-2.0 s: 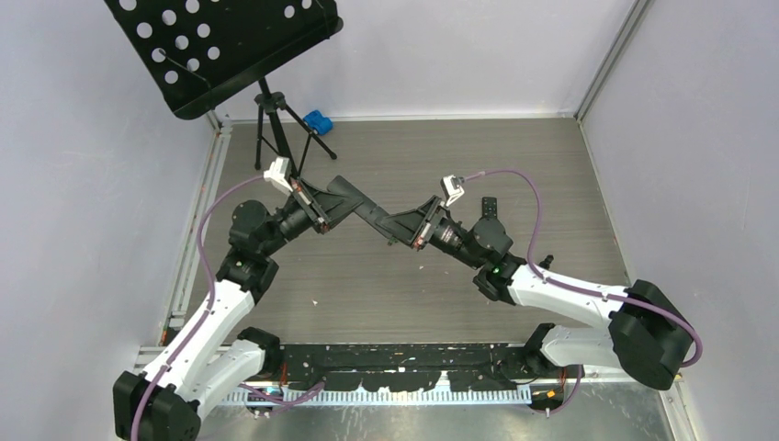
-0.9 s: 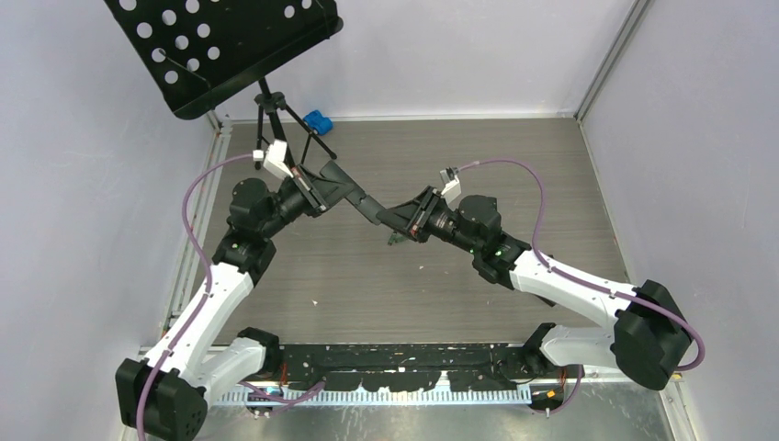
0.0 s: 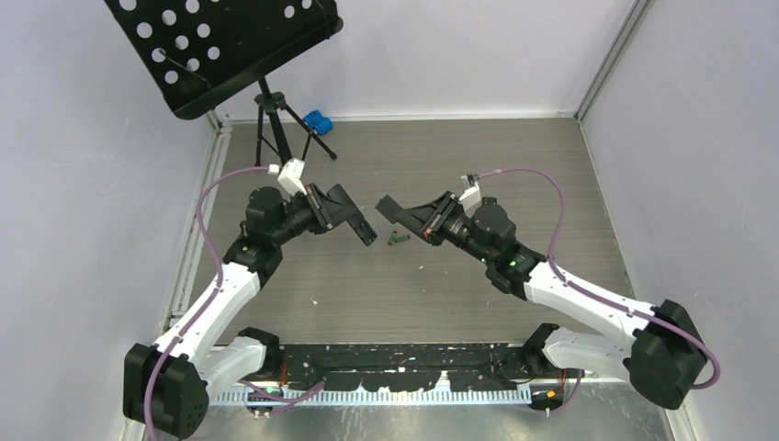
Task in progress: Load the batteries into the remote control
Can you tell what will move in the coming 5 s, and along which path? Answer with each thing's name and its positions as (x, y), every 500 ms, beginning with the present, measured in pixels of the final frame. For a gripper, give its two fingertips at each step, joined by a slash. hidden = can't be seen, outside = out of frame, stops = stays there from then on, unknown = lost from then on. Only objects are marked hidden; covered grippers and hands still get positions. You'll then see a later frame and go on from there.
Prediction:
black remote with battery compartment: (352, 214) (365, 223) (366, 227) (367, 232) (368, 229) (364, 224) (356, 227) (340, 234) (334, 240) stops
black battery cover: (389, 208) (434, 250) (439, 257) stops
robot's left gripper: (352, 209)/(354, 208) (367, 216)/(368, 217) (369, 221)/(370, 222) (371, 226)/(371, 228) (372, 223)/(372, 224) (370, 204)/(368, 207) (365, 204)/(366, 204) (333, 218)/(335, 218) (334, 226)/(337, 226) stops
robot's right gripper: (396, 213)/(397, 215) (440, 252)/(442, 254) (443, 258)/(459, 269) (396, 235)/(406, 232) (368, 256)/(369, 253) (362, 249)/(363, 248) (365, 239)/(376, 235) (392, 214)/(404, 217) (392, 228)/(402, 228) (393, 234)/(398, 235) (393, 231)/(393, 231)

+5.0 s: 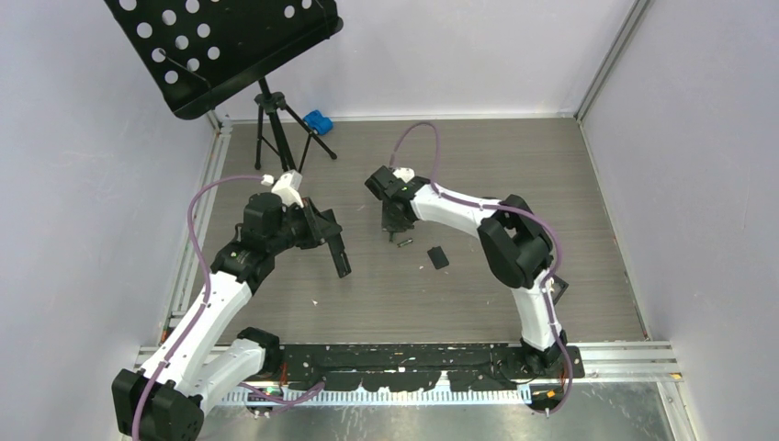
black remote with battery compartment: (336, 242) (349, 236) (367, 222) (366, 219) (364, 217) (364, 216) (364, 217) stops
small green and black battery: (391, 235) (398, 215) (387, 239) (381, 243) (376, 241) (375, 240) (375, 242) (375, 243) (377, 245) (379, 246) hidden
robot's left gripper: (337, 227)/(339, 227) (353, 220)/(354, 220) (369, 203)/(369, 203) (366, 198)/(366, 197) (366, 197)/(366, 197) (366, 196)/(365, 195) (366, 197)/(366, 196) (365, 198)/(365, 196) stops
robot's right gripper: (393, 229)/(394, 229) (400, 204)/(400, 204) (385, 230)/(386, 229) (383, 228)/(384, 228) (377, 226)/(378, 226) (375, 226)/(375, 226) (373, 234)/(373, 234) (373, 235)/(374, 235) (375, 239)/(377, 238) (375, 242)/(378, 240) (368, 244)/(377, 240)

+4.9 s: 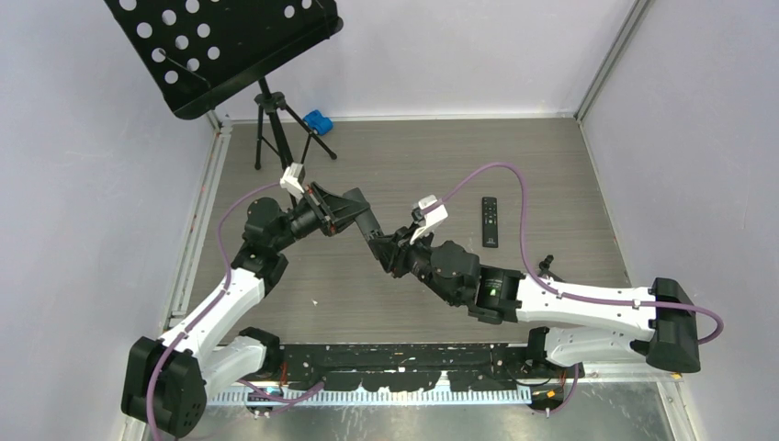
black remote with battery compartment: (366, 223) (366, 221) (366, 220) (365, 217) (363, 215) (362, 213) (362, 213) (362, 214) (360, 220) (357, 230) (354, 238)
small green and black battery: hidden hidden hidden (377, 239) (374, 236) (373, 236) (371, 236) (371, 237) (369, 243) (364, 253) (359, 261)
robot's left gripper: (367, 204)/(367, 202) (367, 202)/(367, 200) (366, 202)/(366, 200) (364, 197)/(364, 196) (362, 195)/(362, 194) (362, 194)/(362, 193) (362, 194)/(362, 192) (363, 194)/(363, 192) (363, 194)/(363, 192) (362, 205)/(362, 204) (355, 222)/(357, 222)
robot's right gripper: (370, 244)/(377, 241) (365, 242)/(381, 236) (367, 240)/(386, 235) (386, 234)/(408, 234) (375, 229)/(392, 235) (373, 224)/(385, 229) (370, 224)/(378, 227) (368, 226)/(372, 227) (366, 229)/(370, 229) (382, 225)/(396, 227) (405, 228)/(424, 231)

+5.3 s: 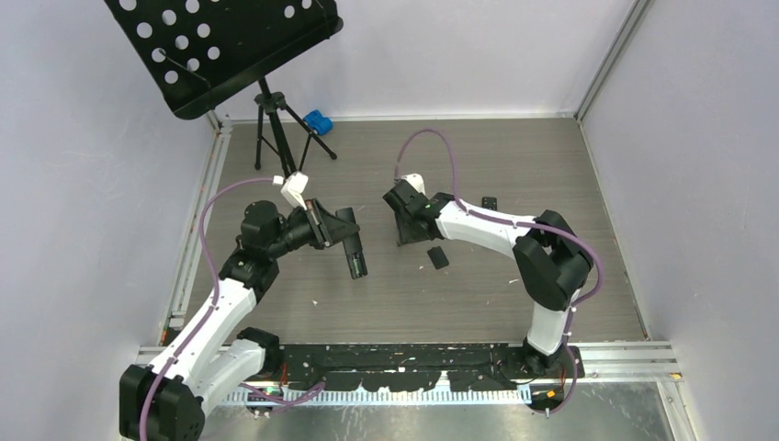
black remote with battery compartment: (352, 242) (348, 239) (346, 236) (346, 234) (355, 234) (368, 234) (375, 233) stops
small green and black battery: (355, 266) (352, 261) (351, 257) (351, 256) (360, 255) (373, 254) (379, 252) stops
small green and black battery: (404, 241) (404, 241) (403, 238) (402, 232) (401, 231) (400, 229) (394, 238) (389, 247) stops
robot's left gripper: (355, 225)/(357, 225) (350, 221)/(352, 220) (349, 219)/(351, 218) (349, 217)/(351, 216) (352, 213)/(353, 212) (375, 218)/(376, 216) stops
robot's right gripper: (407, 237)/(419, 234) (406, 245)/(419, 229) (401, 242)/(411, 228) (398, 232)/(399, 231) (406, 236)/(407, 235) (404, 218)/(404, 217) (386, 239)/(387, 239) (386, 244)/(389, 244) (383, 247)/(391, 245) (379, 240)/(389, 237) (378, 241)/(384, 239)

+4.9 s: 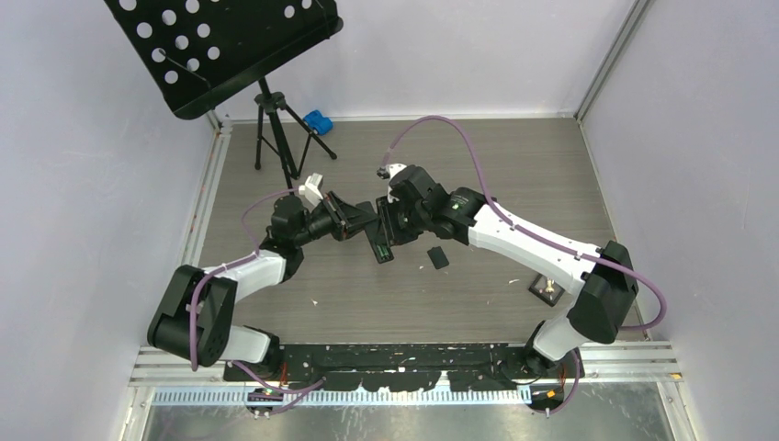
black remote with battery compartment: (375, 231) (374, 235) (372, 238) (372, 238) (372, 238) (372, 238) (372, 236) (375, 240) (383, 256) (382, 255) (369, 254)
small green and black battery: (380, 251) (379, 254) (377, 257) (377, 257) (377, 257) (377, 257) (378, 256) (380, 259) (387, 274) hidden hidden
small green and black battery: (385, 250) (384, 253) (383, 256) (383, 256) (383, 256) (383, 256) (383, 255) (385, 258) (389, 274) (401, 279) (410, 281)
robot's left gripper: (377, 217)/(377, 215) (374, 222)/(375, 220) (374, 222)/(375, 220) (374, 223)/(375, 221) (374, 223)/(375, 221) (374, 223)/(375, 221) (374, 221)/(375, 219) (377, 222)/(379, 220) (382, 245)/(386, 244) (380, 244)/(384, 244) (364, 240)/(368, 240)
robot's right gripper: (378, 241)/(385, 239) (380, 241)/(381, 240) (380, 244)/(381, 243) (379, 247)/(381, 246) (377, 247)/(380, 246) (377, 245)/(385, 242) (378, 237)/(391, 233) (390, 245)/(404, 244) (409, 273)/(423, 275) (404, 276)/(416, 279) (404, 276)/(413, 277)

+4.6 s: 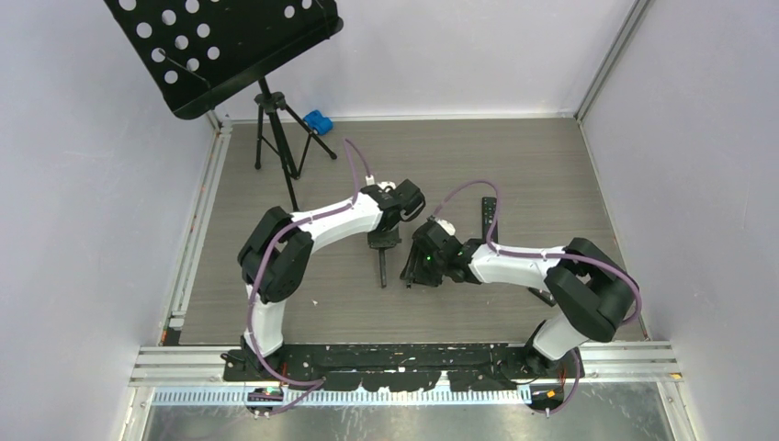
black remote with battery compartment: (382, 256) (366, 254) (360, 252) (379, 247) (391, 244) (392, 244) (393, 242) (393, 230) (393, 218) stops
small green and black battery: hidden hidden hidden hidden (390, 265) (392, 265) (394, 263) (398, 249) (400, 234) stops
small green and black battery: (408, 280) (411, 281) (416, 279) (409, 270) (403, 263) (400, 264) (401, 262) (404, 247) (405, 232) stops
robot's left gripper: (379, 246)/(383, 245) (359, 238)/(363, 237) (361, 238)/(365, 238) (401, 234)/(404, 234) (397, 229)/(399, 229) (398, 229)/(400, 228) (397, 228)/(398, 226) (397, 219)/(398, 216) (394, 204)/(394, 201) stops
robot's right gripper: (403, 276)/(414, 280) (406, 276)/(412, 276) (418, 275)/(419, 275) (401, 249)/(401, 249) (402, 262)/(403, 262) (397, 265)/(402, 264) (393, 259)/(411, 258) (403, 240)/(424, 246) (401, 233)/(416, 243) (408, 226)/(416, 236) (408, 225)/(412, 232)

